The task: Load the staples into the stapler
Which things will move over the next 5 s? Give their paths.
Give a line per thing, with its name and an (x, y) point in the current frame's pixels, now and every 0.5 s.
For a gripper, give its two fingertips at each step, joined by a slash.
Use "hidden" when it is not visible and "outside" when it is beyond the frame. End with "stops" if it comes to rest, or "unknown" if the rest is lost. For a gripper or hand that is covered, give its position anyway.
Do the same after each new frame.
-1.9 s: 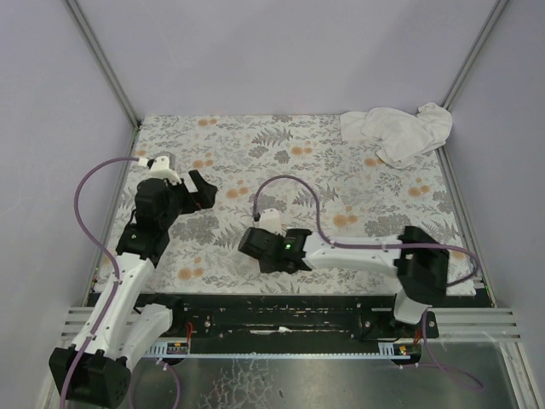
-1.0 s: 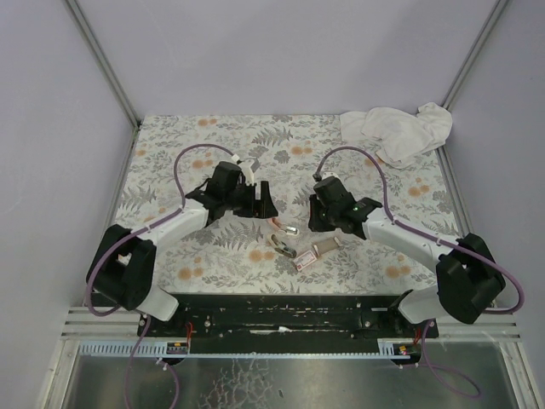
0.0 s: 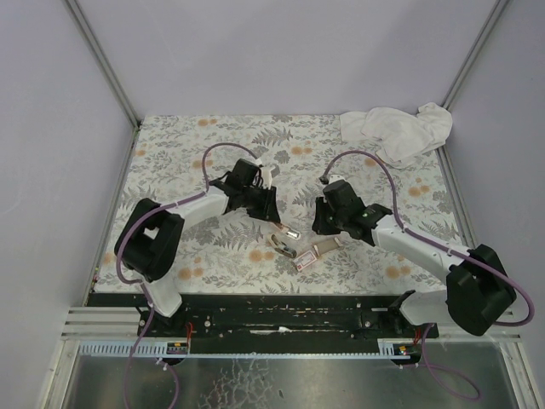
pink stapler: (285, 229) (297, 236) (298, 236) (298, 236) (298, 236) (298, 236) (298, 236) (298, 236) (298, 236) hidden (298, 236)
robot's left gripper: (276, 219)/(279, 220) (289, 222)/(291, 224) (289, 223)/(297, 229) (265, 183)/(279, 190) (227, 191)/(246, 195) (223, 190)/(243, 193) (223, 190)/(243, 194) (222, 190)/(242, 193) (222, 190)/(242, 193) (223, 190)/(242, 193) (237, 206)/(255, 208)
robot's right gripper: (314, 227)/(318, 227) (314, 231)/(317, 230) (308, 240)/(312, 239) (303, 236)/(307, 235) (300, 238)/(303, 236) (301, 240)/(303, 238) (300, 242)/(303, 240) (300, 242)/(303, 240) (300, 242)/(302, 240) (298, 244)/(305, 237) (292, 234)/(304, 227)

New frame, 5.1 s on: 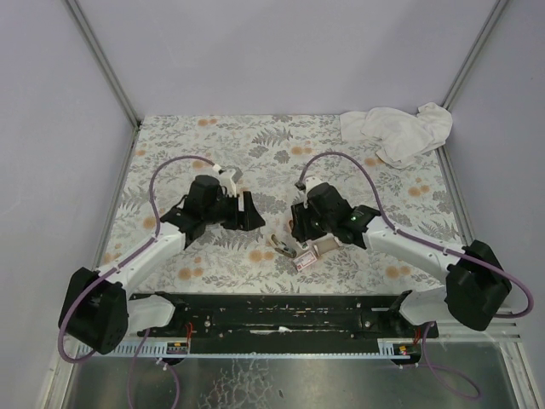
beige stapler: (282, 246) (282, 246) (282, 246) (282, 247) (283, 249) (284, 252) (285, 254) (284, 255) (283, 256) (280, 259) hidden
robot's left gripper: (248, 219)/(264, 221) (260, 232)/(274, 231) (267, 234)/(281, 234) (276, 238)/(290, 240) (285, 244)/(299, 248) (283, 229)/(296, 238) (285, 237)/(297, 247) (292, 239)/(302, 248) (285, 246)/(295, 253) (279, 248)/(292, 255) (272, 233)/(288, 235)
robot's right gripper: (293, 234)/(305, 229) (293, 252)/(301, 252) (291, 254)/(299, 254) (291, 253)/(297, 253) (292, 252)/(298, 252) (306, 236)/(324, 234) (311, 238)/(329, 236) (310, 239)/(329, 236) (310, 239)/(329, 237) (307, 243)/(327, 240) (283, 266)/(303, 254)

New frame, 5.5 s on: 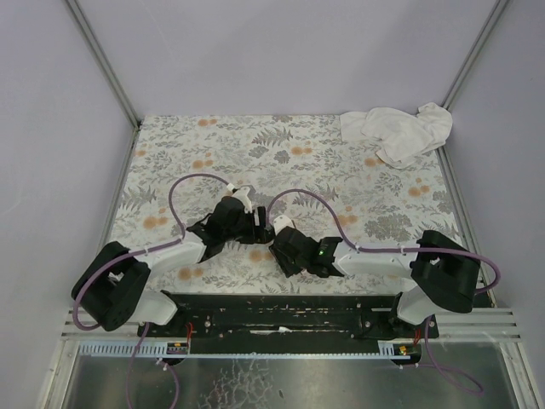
beige stapler: hidden hidden hidden (274, 261) (278, 264) (281, 265) (282, 265) (285, 266) (291, 265) stops
robot's left gripper: (259, 233)/(276, 233) (254, 236)/(271, 236) (268, 244)/(282, 246) (274, 255)/(285, 257) (274, 259)/(286, 267) (276, 261)/(286, 271) (275, 267)/(285, 276) (281, 269)/(285, 273) (285, 272)/(290, 275) (293, 265)/(298, 268) (294, 265)/(299, 268)
robot's right gripper: (282, 266)/(291, 259) (275, 274)/(282, 262) (281, 270)/(295, 253) (285, 264)/(302, 248) (291, 251)/(311, 235) (296, 241)/(319, 230) (304, 234)/(329, 228) (307, 239)/(332, 238) (297, 252)/(319, 258) (287, 254)/(306, 264) (291, 259)/(296, 262)

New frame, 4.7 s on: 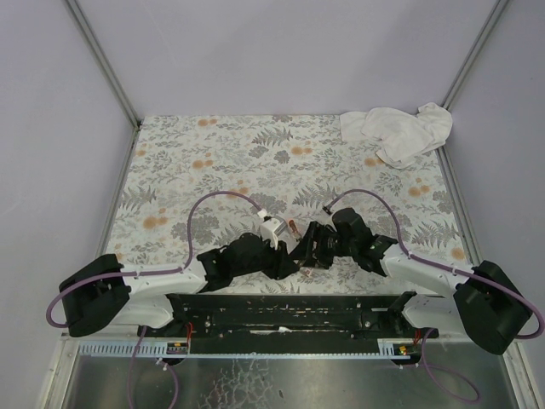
pink stapler: (298, 236) (298, 236) (298, 236) (298, 236) (298, 236) (298, 236) (298, 236) (298, 236) (294, 240) (283, 245) (278, 246)
beige stapler: (294, 264) (294, 264) (286, 259) (258, 241) hidden hidden (252, 242) (252, 242) (252, 242) (252, 242) hidden
robot's left gripper: (294, 264)/(299, 267) (294, 264)/(299, 267) (285, 257)/(290, 259) (250, 241)/(257, 241) (245, 245)/(258, 246) (256, 235)/(275, 237) (281, 222)/(298, 226) (291, 222)/(298, 224) (288, 222)/(292, 223) (277, 234)/(281, 235) (271, 237)/(276, 237)
robot's right gripper: (288, 257)/(298, 263) (289, 257)/(298, 263) (294, 248)/(314, 253) (309, 244)/(333, 246) (311, 246)/(334, 248) (313, 243)/(337, 245) (312, 241)/(335, 243) (310, 245)/(333, 247) (308, 245)/(331, 247) (294, 243)/(308, 245) (287, 245)/(298, 246)

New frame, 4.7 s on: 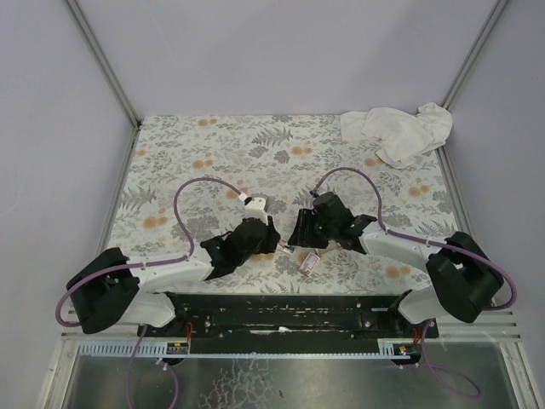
pink stapler: (280, 245) (277, 246) (276, 248) hidden (292, 254) stops
robot's left gripper: (274, 234)/(278, 235) (271, 238)/(275, 238) (270, 240)/(275, 240) (275, 246)/(288, 248) (276, 243)/(296, 250) (275, 236)/(291, 249) (284, 242)/(295, 258) (291, 246)/(295, 252) (289, 248)/(297, 259) (287, 250)/(295, 260) (289, 254)/(293, 259)
robot's right gripper: (289, 243)/(301, 244) (288, 247)/(296, 248) (289, 252)/(295, 253) (289, 252)/(294, 253) (294, 253)/(302, 253) (306, 243)/(320, 243) (307, 239)/(322, 239) (307, 240)/(322, 240) (308, 240)/(323, 240) (308, 238)/(323, 239) (303, 243)/(322, 247)

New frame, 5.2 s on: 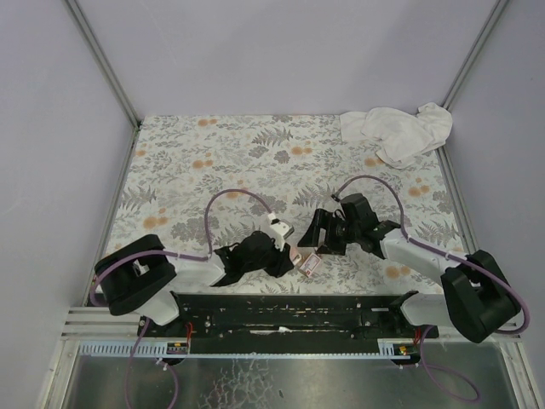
pink stapler: (294, 256) (295, 256) (295, 257) (296, 257) (296, 258) (297, 258) (290, 249) (278, 234) hidden (277, 234) (277, 234)
robot's left gripper: (288, 261)/(293, 264) (292, 260)/(297, 263) (291, 260)/(296, 262) (292, 259)/(297, 262) (292, 260)/(296, 262) (294, 261)/(300, 264) (296, 261)/(301, 263) (273, 238)/(279, 239) (267, 235)/(286, 240) (236, 180)/(259, 179) (146, 227)/(168, 209)
robot's right gripper: (299, 244)/(317, 250) (290, 244)/(306, 253) (289, 254)/(294, 257) (286, 251)/(299, 257) (293, 254)/(297, 257) (294, 254)/(298, 256) (294, 245)/(313, 252) (319, 225)/(345, 228) (323, 228)/(350, 230) (340, 193)/(366, 197) (388, 211)/(415, 223)

